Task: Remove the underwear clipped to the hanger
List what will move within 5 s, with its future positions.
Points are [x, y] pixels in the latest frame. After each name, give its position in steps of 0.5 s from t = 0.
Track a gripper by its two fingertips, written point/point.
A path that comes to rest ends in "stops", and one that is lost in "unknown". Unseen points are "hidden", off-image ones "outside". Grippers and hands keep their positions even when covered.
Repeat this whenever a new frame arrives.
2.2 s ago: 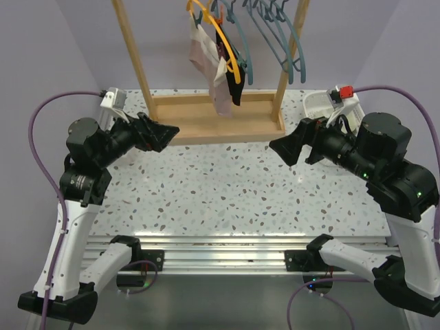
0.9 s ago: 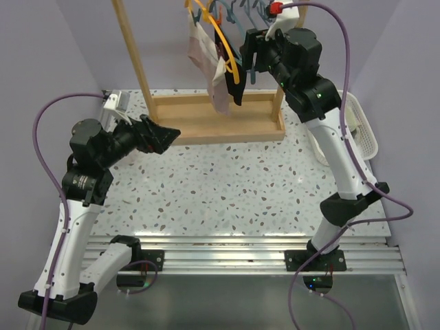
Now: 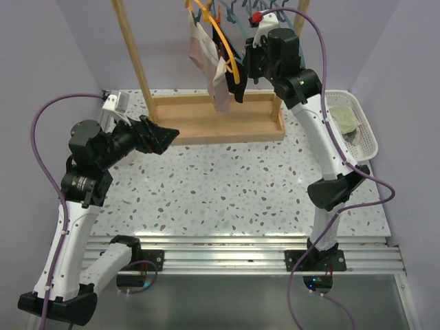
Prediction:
black underwear: [232, 65] [238, 70] [251, 84] [262, 132] [269, 185] [266, 196] [264, 195] [264, 194] [263, 194] [256, 195] [258, 196]
blue-grey hanger: [240, 35] [246, 36] [257, 41] [265, 94] [269, 153] [265, 169] [263, 169] stops
orange clothespin: [217, 14] [223, 17] [238, 28] [245, 85] [248, 148] [242, 161] [242, 160] [245, 161] hidden hidden hidden
teal clothespin: [243, 57] [252, 60] [271, 71] [277, 123] [279, 178] [272, 191] [269, 191] [270, 190] [269, 187] stops
robot's left gripper: [158, 125]/[178, 130] [159, 125]/[179, 130] [161, 125]/[180, 129] [172, 125]/[188, 130] [207, 151]/[218, 153] [247, 171]/[259, 169] [256, 180]/[268, 175] [264, 185]/[269, 183] [267, 176]/[271, 176] [257, 171]/[260, 172] [246, 165]/[257, 167]
robot's right gripper: [245, 61]/[247, 60] [249, 48]/[252, 47] [273, 69]/[276, 68] [305, 133]/[308, 132] [285, 187]/[288, 186] [270, 190]/[272, 190] [271, 186]/[273, 186] [272, 185]/[274, 185] stops

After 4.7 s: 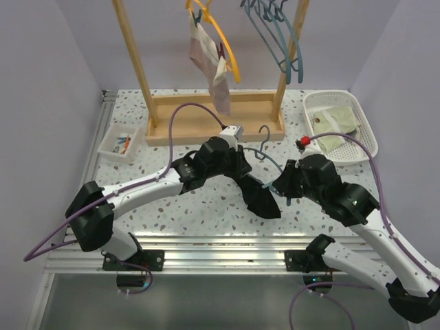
orange clothespin: hidden [239, 162] [240, 166] [238, 168] [231, 173] [241, 166] [241, 166] [241, 168] [240, 170] [243, 166] [239, 168]
teal clothespin: [269, 186] [269, 186] [270, 188] [269, 188] [268, 190] [273, 186] [274, 187] [274, 188] [274, 188] [274, 186] [278, 186]
robot's left gripper: [248, 167]/[251, 168] [220, 169]/[236, 168] [219, 162]/[235, 160] [231, 168]/[243, 167] [220, 178]/[230, 176] [216, 190]/[224, 182] [234, 171]/[242, 154] [235, 181]/[246, 164] [238, 178]/[243, 167] [243, 170]/[243, 169] [239, 171]/[239, 171]
robot's right gripper: [274, 183]/[276, 183] [273, 183]/[276, 183] [275, 186]/[278, 185] [274, 185]/[277, 185] [275, 185]/[278, 185] [279, 182]/[282, 182] [280, 186]/[283, 186] [281, 186]/[283, 186] [280, 187]/[282, 187] [279, 186]/[281, 186] [284, 185]/[286, 185]

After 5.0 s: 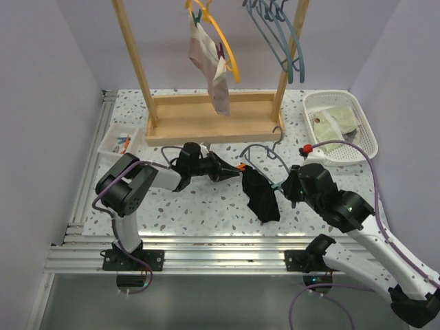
black underwear: [261, 195] [261, 195] [260, 192] [261, 193] [261, 196] [254, 191] [239, 181] [224, 176] [218, 175] stops
blue-grey hanger: [270, 165] [269, 165] [267, 165] [265, 164] [265, 164] [268, 167] [272, 168] [271, 169] [268, 164] [265, 154] [263, 156]
orange clothespin: [240, 167] [225, 187] [218, 203] [218, 209] stops
teal clothespin: [278, 186] [276, 186] [273, 185] [269, 184] [268, 185] [272, 188] [276, 189] [276, 191] [272, 186] [271, 179] [268, 181]
robot's left gripper: [239, 172]/[240, 171] [214, 184]/[224, 177] [239, 166]/[255, 167] [249, 177]/[260, 188] [262, 193]/[265, 196] [242, 175]/[243, 175] [233, 171]/[233, 171] [206, 157]/[226, 162] [232, 169]/[247, 173] [244, 173]/[256, 160] [260, 163]/[261, 162]
robot's right gripper: [283, 185]/[286, 185] [283, 186]/[286, 186] [277, 186]/[279, 186] [273, 181]/[275, 181] [272, 182]/[274, 182] [279, 185]/[281, 185] [282, 187]/[284, 187] [284, 188]/[287, 188] [275, 185]/[278, 185] [277, 179]/[279, 179] [276, 178]/[279, 178]

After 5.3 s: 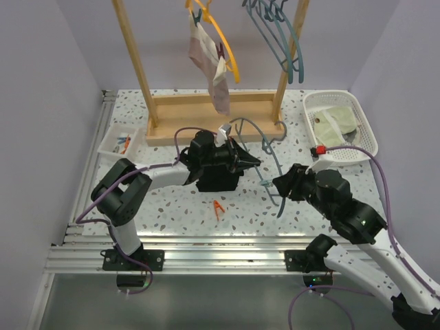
blue-grey hanger: [262, 157] [252, 162] [248, 167] [247, 170] [247, 169] [247, 169] [247, 169] [243, 169] [240, 166] [242, 164] [244, 156]
teal clothespin: [266, 183] [257, 185] [252, 189] [251, 191] [252, 191] [256, 191] [265, 192] [266, 191] [275, 220] stops
robot's left gripper: [260, 163]/[260, 162] [250, 165]/[250, 165] [248, 168]/[248, 168] [246, 171]/[246, 171] [246, 171]/[246, 171] [247, 171]/[246, 170] [244, 171]/[244, 170] [242, 170]/[242, 170] [238, 169]/[238, 168] [241, 165]/[241, 164] [244, 160]/[244, 160]
robot's right gripper: [273, 179]/[284, 179] [291, 171]/[311, 180] [263, 185]/[268, 199] [263, 179]/[261, 195] [255, 178]/[254, 190] [255, 183]/[255, 183] [272, 185]/[272, 185] [260, 184]/[271, 193] [269, 175]/[286, 176] [253, 191]/[267, 185] [249, 199]/[262, 192]

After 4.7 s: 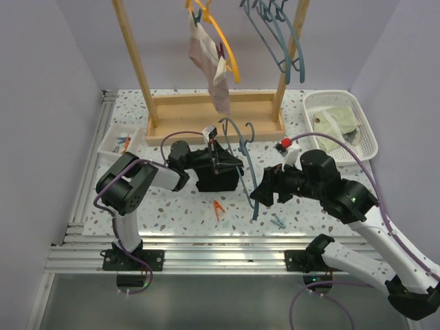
blue-grey hanger: [243, 162] [244, 151] [256, 129] [261, 90] [253, 41] [252, 31] [249, 29] [248, 29] [249, 31] [254, 34] [258, 36]
robot's left gripper: [243, 163]/[242, 162] [245, 156]/[245, 155] [241, 170]/[240, 154] [231, 178]/[231, 164] [229, 182]/[230, 168] [227, 181]/[228, 168] [226, 180]/[226, 167] [225, 178]/[225, 164] [224, 175]/[223, 162] [225, 171]/[224, 158] [213, 163]/[227, 156]
robot's right gripper: [251, 195]/[265, 188] [249, 200]/[253, 198] [268, 182]/[270, 181] [269, 148]/[272, 147] [256, 92]/[259, 91] [252, 79]/[255, 79] [248, 71]/[251, 71] [243, 70]/[246, 70] [240, 69]/[248, 69] [254, 98]/[278, 95] [274, 188]/[298, 187]

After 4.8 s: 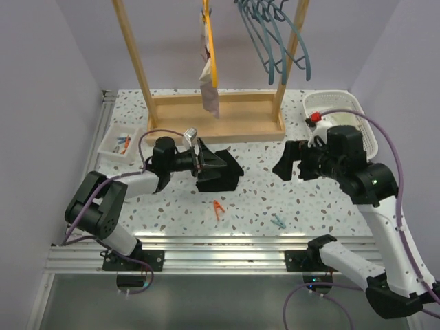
black underwear: [219, 173] [219, 174] [218, 175] [244, 166] [287, 147] [329, 112] [331, 120] [333, 127] stops
robot's left gripper: [220, 174]/[226, 163] [193, 163]/[212, 159] [168, 164]/[191, 158] [164, 172]/[187, 165] [175, 170]/[197, 166] [184, 168]/[205, 165] [189, 180]/[210, 182] [172, 176]/[194, 173] [160, 180]/[182, 173] [185, 207]/[208, 206] [202, 202]/[225, 196]
robot's right gripper: [274, 168]/[297, 165] [253, 186]/[276, 184] [207, 166]/[228, 162] [227, 169]/[227, 169] [318, 129]/[318, 129] [341, 99]/[347, 105] [307, 112]/[330, 123] [227, 199]/[247, 190] [213, 208]/[231, 197] [272, 177]/[299, 181] [276, 186]/[303, 189]

